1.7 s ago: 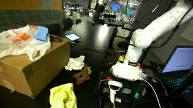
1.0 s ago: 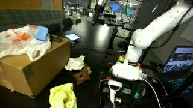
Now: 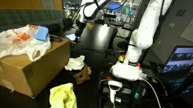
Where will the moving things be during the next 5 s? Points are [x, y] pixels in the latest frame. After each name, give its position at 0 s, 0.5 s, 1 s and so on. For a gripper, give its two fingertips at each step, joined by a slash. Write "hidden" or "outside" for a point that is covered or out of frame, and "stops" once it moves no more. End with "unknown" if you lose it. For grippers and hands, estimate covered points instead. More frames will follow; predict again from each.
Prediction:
white plastic bag: [22, 42] [22, 42] [22, 42] [22, 42] [21, 43] [21, 44] [21, 44] [21, 43] [21, 41] [22, 38] [23, 35]
blue sponge: [42, 33] [42, 33] [42, 33] [42, 33] [42, 35] [42, 36] [42, 36] [42, 36] [43, 34] [43, 32] [44, 30]
gripper: [79, 37]/[76, 40] [70, 29]/[66, 32] [60, 27]/[55, 30] [51, 25]/[46, 27] [49, 29]/[45, 30] [51, 28]/[47, 29] [49, 28]/[47, 29] [45, 31]/[43, 33] [46, 36]/[44, 37] [45, 35]/[44, 36] [44, 26]/[43, 26]

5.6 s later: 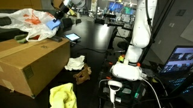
white plastic bag: [30, 24] [45, 28] [59, 32] [70, 39] [79, 47] [81, 48] stops
blue sponge: [53, 24] [64, 29] [73, 34] [80, 38] [88, 44] [94, 52] [100, 59] stops
gripper: [55, 22]/[54, 22] [68, 28]/[67, 27] [75, 33]/[74, 32] [82, 37]/[81, 37] [89, 42]/[88, 42] [88, 35]/[85, 36] [87, 30]/[81, 32] [80, 20]/[73, 22] [67, 14]/[62, 16] [58, 14]/[52, 17] [49, 16]/[43, 19]

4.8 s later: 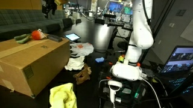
red plush radish with green leaves: [30, 37] [30, 37] [30, 37] [30, 37] [30, 37] [30, 37] [30, 37] [30, 36] [32, 32] [44, 31] [56, 33]
gripper: [53, 14]/[47, 18] [46, 18]/[39, 21] [43, 24]/[37, 26] [41, 28]/[35, 31] [40, 32]/[34, 35] [40, 34]/[34, 37] [40, 35]/[38, 37] [39, 35]/[38, 35] [39, 30]/[38, 30] [50, 29]/[49, 30] [61, 33]/[60, 33]

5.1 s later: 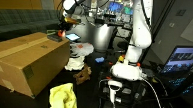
red plush radish with green leaves: [57, 34] [71, 44] [78, 47] [83, 48] [85, 55] [86, 57] stops
gripper: [63, 34]/[62, 34] [76, 43]/[75, 43] [82, 46]/[81, 46] [87, 48]/[86, 48] [90, 48]/[87, 49] [91, 43]/[84, 44] [85, 30]/[78, 32] [76, 25]/[68, 26] [69, 27]/[60, 29] [62, 32]/[52, 33] [58, 33]/[50, 36]

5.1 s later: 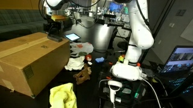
dark whiteboard eraser: [55, 38] [55, 38] [57, 38] [58, 38] [59, 37] [61, 36] [65, 33] [72, 35] [78, 41] [80, 45] [82, 46]
large cardboard box: [31, 62] [31, 62] [31, 62] [32, 62] [32, 62] [35, 60] stops
gripper: [58, 34]/[50, 36] [58, 35]/[51, 38] [59, 35]/[53, 38] [58, 37]/[54, 38] [58, 37]/[55, 38] [61, 35]/[57, 36] [63, 31]/[60, 32] [72, 34]/[68, 35] [78, 41]/[75, 41] [82, 45]/[78, 45] [84, 48]/[80, 48]

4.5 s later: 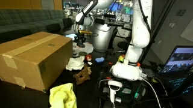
dark whiteboard eraser: [81, 45] [82, 46] [84, 48] [83, 53] stops
large cardboard box: [35, 60] [35, 60] [35, 60] [35, 60] [33, 61] [31, 63] [29, 64] stops
gripper: [82, 46]/[78, 46] [84, 49]/[80, 49] [86, 50]/[82, 50] [88, 48]/[81, 48] [83, 47]/[76, 47] [79, 48]/[72, 49] [81, 52]/[75, 54] [80, 54]/[76, 57] [75, 54]/[72, 59] [73, 57]/[72, 61] [76, 59]/[75, 63]

